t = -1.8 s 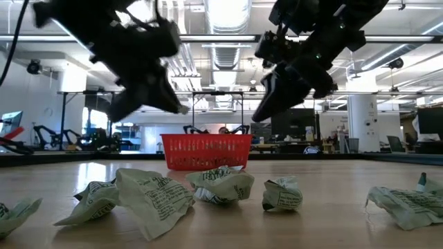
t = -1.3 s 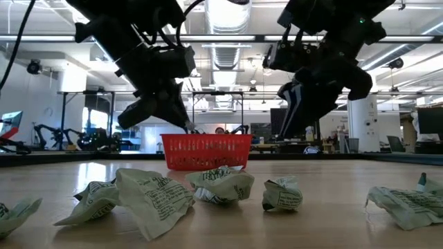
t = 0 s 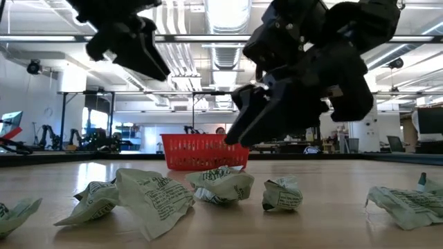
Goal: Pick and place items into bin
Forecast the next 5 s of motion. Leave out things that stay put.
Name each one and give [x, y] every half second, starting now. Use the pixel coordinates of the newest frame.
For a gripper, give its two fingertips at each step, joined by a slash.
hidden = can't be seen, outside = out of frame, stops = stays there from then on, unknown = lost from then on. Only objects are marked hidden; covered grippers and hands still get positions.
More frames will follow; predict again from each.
small crumpled paper scrap: [228, 174] [228, 174] [228, 174] [228, 174] [228, 174] [228, 174] [227, 172] [224, 155] [220, 95] [225, 111] hidden
robot's left gripper: [168, 73]/[165, 78] [164, 68]/[160, 71] [164, 68]/[160, 71] [163, 67]/[159, 70] [160, 65]/[156, 69] [157, 65]/[152, 69] [157, 65]/[152, 68] [157, 65]/[152, 68] [157, 65]/[151, 69] [154, 69]/[148, 74] [147, 73]/[136, 73]
robot's right gripper: [241, 142]/[227, 141] [234, 131]/[220, 132] [229, 79]/[216, 83] outside/[261, 8] [220, 72]/[207, 77] [233, 173]/[219, 170] [234, 178]/[225, 173] [227, 168]/[227, 168] [213, 87]/[213, 87] [220, 111]/[220, 111] [229, 115]/[226, 114]

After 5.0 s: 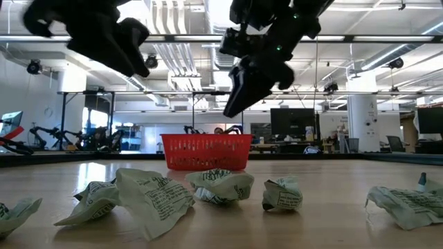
pointed crumpled newspaper: [93, 203] [93, 203] [93, 203] [107, 192] [121, 181] [136, 169] [199, 92] [199, 124] hidden hidden hidden
robot's left gripper: [147, 73]/[136, 73] [143, 57]/[109, 45] [141, 110]/[91, 101] [142, 166]/[87, 165] [126, 198]/[84, 200] [148, 179]/[146, 180] [185, 88]/[185, 89] [187, 115]/[187, 117] [187, 103]/[184, 116] [169, 76]/[168, 85] [161, 66]/[161, 72]
robot's right gripper: [229, 115]/[226, 114] [262, 122]/[254, 124] [275, 122]/[268, 125] [278, 126]/[272, 128] [284, 134]/[279, 135] [284, 135]/[279, 136] [290, 144]/[286, 144] [288, 156]/[284, 156] [253, 120]/[245, 124] [249, 132]/[234, 139] [246, 162]/[228, 170]

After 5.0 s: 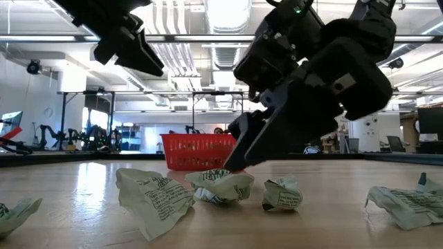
robot's left gripper: [161, 66]/[161, 72] [161, 66]/[161, 73] [161, 66]/[161, 73] [161, 66]/[161, 73] [161, 66]/[161, 73] [161, 66]/[161, 73] [162, 67]/[160, 74] [144, 57]/[115, 43] [114, 75]/[35, 45] [72, 160]/outside [65, 210]/outside
robot's right gripper: [246, 162]/[228, 170] [244, 177]/[225, 182] [240, 184]/[230, 184] [234, 174]/[234, 174] [223, 108]/[223, 108] [232, 112]/[232, 112] [233, 116]/[234, 112] [239, 88]/[237, 85] [259, 89]/[255, 89] [262, 90]/[258, 89] [263, 90]/[259, 90]

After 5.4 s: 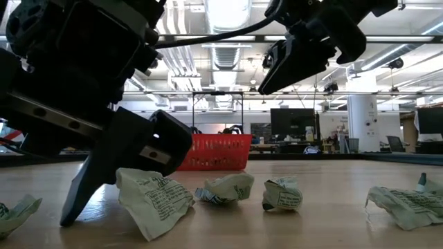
crumpled newspaper piece: [11, 217] [26, 200] [95, 170] [162, 137] [201, 118] hidden hidden hidden hidden hidden hidden
flat crumpled newspaper: [410, 204] [410, 204] [410, 204] [410, 204] [410, 204] [410, 204] [410, 204] [407, 206] [397, 204] [338, 156] [273, 116]
robot's left gripper: [64, 236]/outside [1, 240]/outside [141, 159]/[139, 159] [203, 90]/[203, 91] [204, 111]/[204, 112] [206, 104]/[205, 115] [207, 100]/[206, 111] [203, 93]/[204, 103] [202, 93]/[202, 102] [202, 92]/[203, 102] [194, 76]/[194, 84]
robot's right gripper: [265, 92]/[261, 92] [266, 94]/[263, 94] [267, 96]/[265, 95] [279, 103]/[275, 103] [337, 102]/[327, 108] [382, 68]/[352, 85] [409, 125]/[364, 141] [433, 210]/[378, 215] [429, 238]/[396, 237] [406, 199]/[406, 199] [265, 99]/[265, 99]

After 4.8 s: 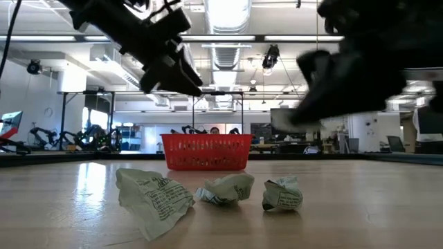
flat crumpled newspaper: [295, 120] [240, 109] hidden hidden hidden hidden hidden hidden hidden hidden hidden
large crumpled newspaper: [154, 201] [154, 201] [154, 201] [154, 201] [154, 201] [155, 201] [162, 199] [179, 197] [200, 167] [209, 122] hidden
robot's left gripper: [200, 83]/[201, 93] [184, 68]/[183, 74] [177, 71]/[174, 78] [179, 58]/[152, 45] [192, 73]/[135, 56] [205, 146]/[128, 139] [206, 189]/[129, 193] [180, 203]/[171, 203] [178, 156]/[178, 156] [210, 101]/[210, 101] [196, 118]/[196, 119]
robot's right gripper: [294, 124]/[294, 124] [243, 109]/[243, 109] [237, 121]/[237, 119] [237, 107]/[238, 102] [283, 113]/[280, 110] [290, 117]/[287, 115] [294, 118]/[290, 116] [294, 118]/[291, 116] [294, 118]/[291, 117] [296, 114]/[291, 114] [303, 80]/[289, 89]

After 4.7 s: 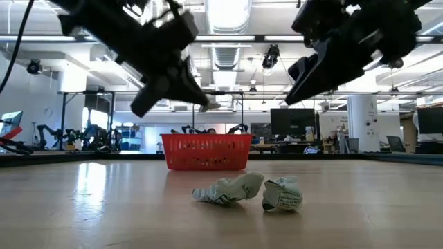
crumpled newspaper ball: [282, 194] [282, 194] [281, 194] [276, 190] [276, 187] [287, 130] [239, 66] [218, 102] hidden hidden hidden
elongated crumpled newspaper: [229, 190] [229, 190] [226, 189] [219, 189] stops
robot's left gripper: [205, 101]/[205, 101] [198, 120]/[196, 125] [198, 82]/[196, 92] [186, 54]/[185, 59] [186, 53]/[184, 57] [186, 50]/[184, 54] [177, 50]/[173, 54] [162, 61]/[153, 67] [167, 51]/[153, 51] [195, 66]/[160, 63] [217, 149]/[168, 151]
robot's right gripper: [295, 101]/[288, 104] [294, 100]/[278, 107] [307, 143]/[281, 154] [301, 189]/[265, 195] [284, 200]/[274, 200] [306, 140]/[305, 140] [235, 67]/[235, 66] [217, 103]/[217, 103] [216, 101]/[217, 100] [285, 93]/[275, 99] [337, 88]/[323, 97]

